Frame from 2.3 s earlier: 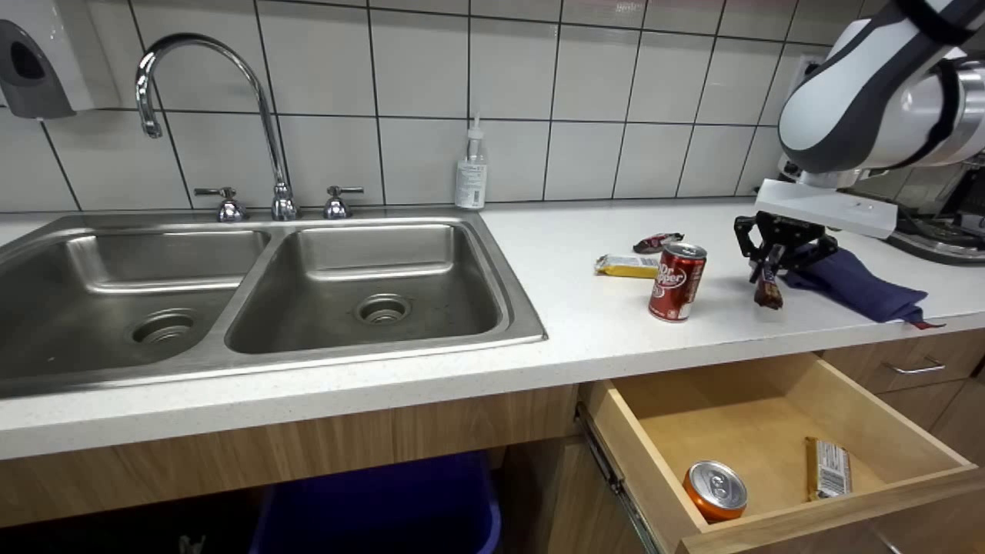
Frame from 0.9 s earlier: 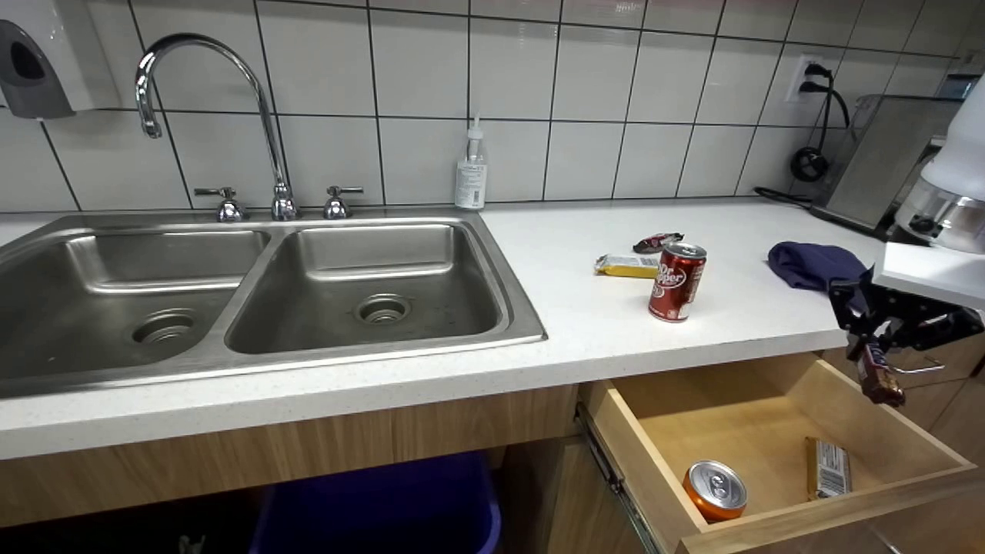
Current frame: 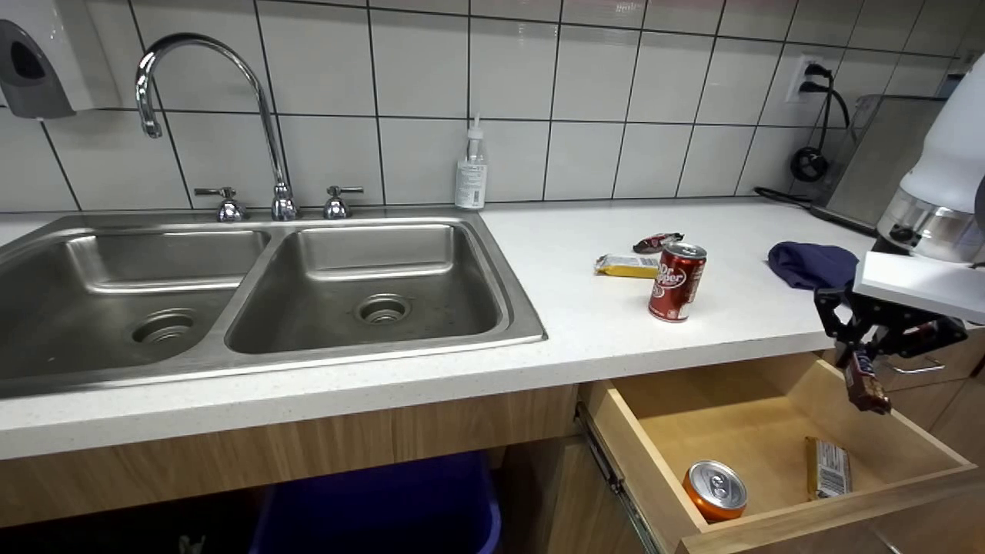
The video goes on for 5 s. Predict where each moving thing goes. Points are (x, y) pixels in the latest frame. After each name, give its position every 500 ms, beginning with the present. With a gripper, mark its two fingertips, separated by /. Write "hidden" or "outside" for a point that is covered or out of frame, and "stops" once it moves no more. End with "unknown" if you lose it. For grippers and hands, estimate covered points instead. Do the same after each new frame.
brown candy bar: (863, 380) (845, 376) (820, 382) (782, 403) (754, 419) stops
gripper: (855, 368)/(839, 364) (839, 365)/(825, 361) (826, 369)/(806, 364) (850, 369)/(787, 354) (871, 363)/(791, 342) (878, 345)/(797, 323) (870, 315)/(791, 293) (832, 274)/(761, 253) (786, 255)/(723, 239) (756, 249)/(699, 238) (734, 238)/(680, 228)

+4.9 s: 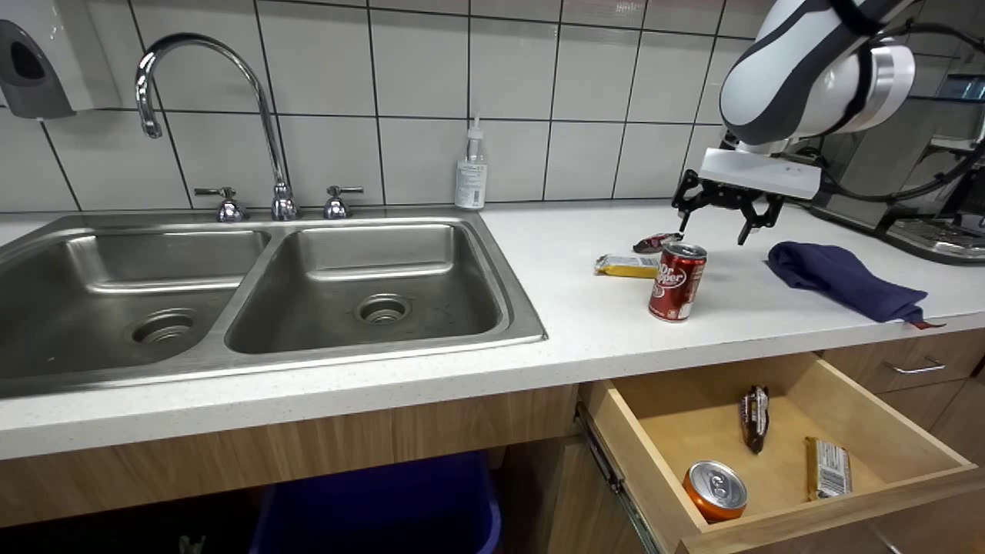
gripper: (738, 241)/(684, 231) (724, 231)/(672, 223) (713, 233)/(664, 226) (701, 236)/(654, 230) (696, 239)/(649, 234) (692, 244)/(646, 241) (692, 249)/(646, 246) (677, 248)/(654, 246) (671, 247)/(662, 247) (670, 245)/(662, 244) (672, 237)/(664, 236)

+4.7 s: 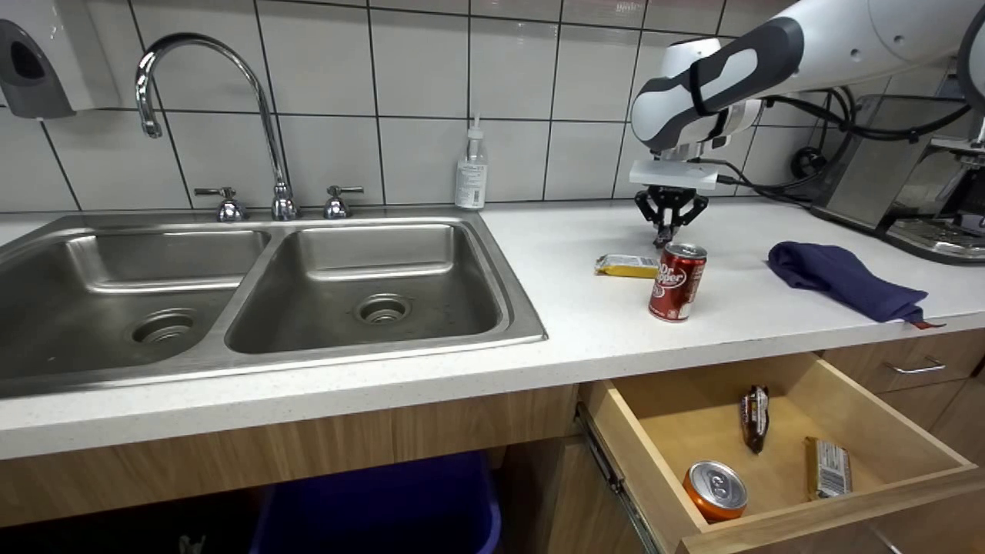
Snickers bar: (665, 235) (671, 234) (686, 239) (711, 252) (744, 269) (772, 295) (800, 324) (822, 350) (822, 372) (822, 390) (810, 400)
gripper: (670, 240)/(662, 239) (675, 237)/(667, 236) (689, 243)/(680, 241) (713, 254)/(704, 253) (744, 271)/(733, 269) (776, 295)/(764, 293) (803, 321)/(790, 319) (815, 346)/(800, 345) (812, 366)/(797, 364) (815, 383)/(799, 381) (805, 393)/(790, 391)

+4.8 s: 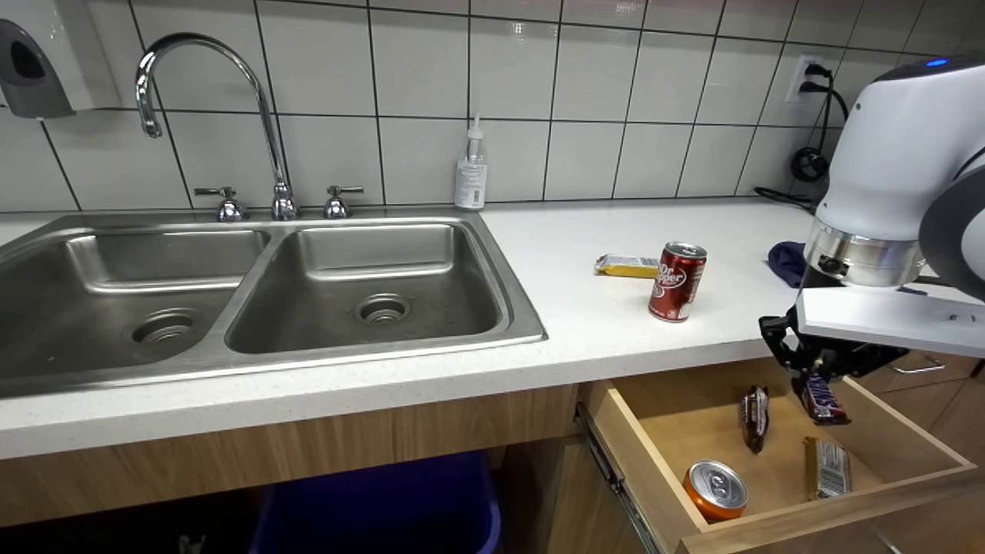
Snickers bar: (819, 399) (797, 401) (774, 448) (765, 468) stops
gripper: (812, 391)/(797, 389) (793, 394)/(778, 392) (801, 392)/(758, 386) (820, 380)/(744, 368) (832, 364)/(755, 350) (832, 340)/(756, 326) (835, 317)/(763, 311) (830, 279)/(767, 282) (809, 263)/(758, 275) (781, 257)/(742, 274) (751, 256)/(721, 276)

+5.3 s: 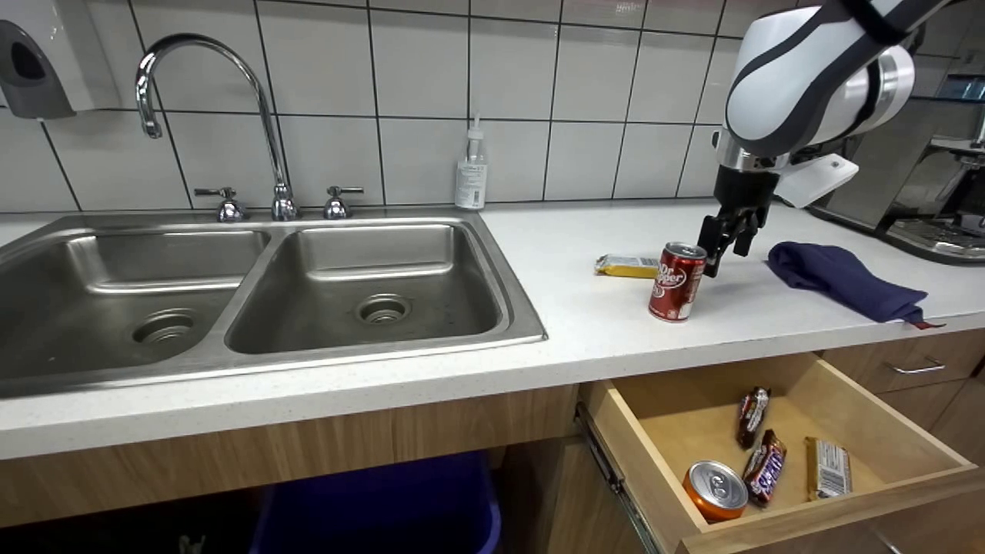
yellow granola bar: (630, 266) (630, 266) (630, 266) (630, 266) (630, 266) (630, 266) (630, 266) (631, 265) (631, 262) (640, 252) (652, 249)
gripper: (737, 254)/(711, 275) (715, 252)/(693, 274) (697, 254)/(680, 276) (680, 258)/(666, 280) (664, 259)/(651, 280) (651, 259)/(637, 280) (643, 261)/(631, 281) (636, 264)/(631, 274) (636, 260)/(630, 270) (644, 252)/(638, 261) (658, 249)/(652, 258)

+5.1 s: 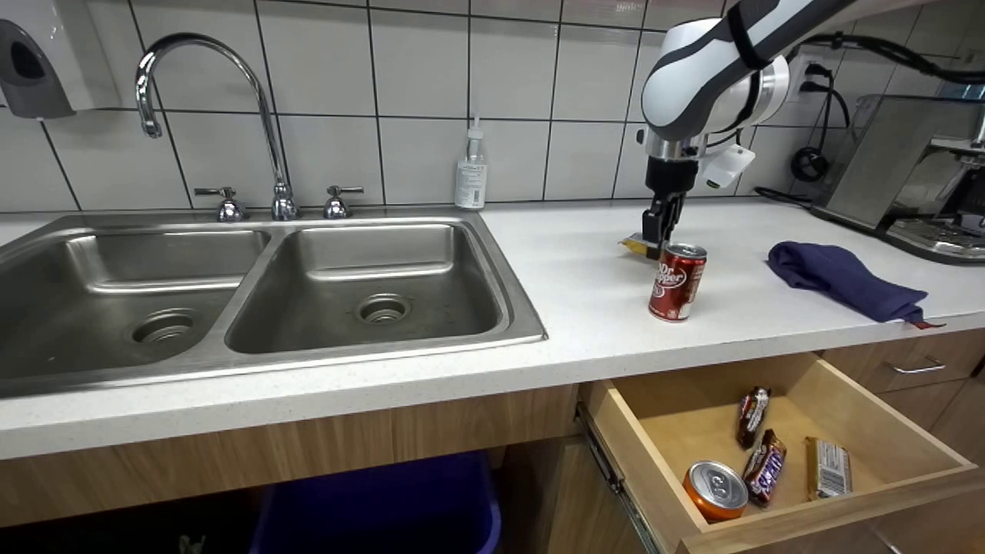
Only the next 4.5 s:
yellow granola bar: (654, 249) (673, 256) (696, 266) (725, 279) (751, 296) (775, 315) (796, 329) (816, 344) (826, 358) (828, 366)
gripper: (661, 250)/(654, 258) (678, 258)/(671, 267) (700, 265)/(692, 274) (726, 276)/(717, 286) (754, 292)/(744, 302) (778, 313)/(769, 326) (798, 326)/(792, 342) (814, 339)/(811, 357) (823, 356)/(823, 376) (822, 361)/(827, 382)

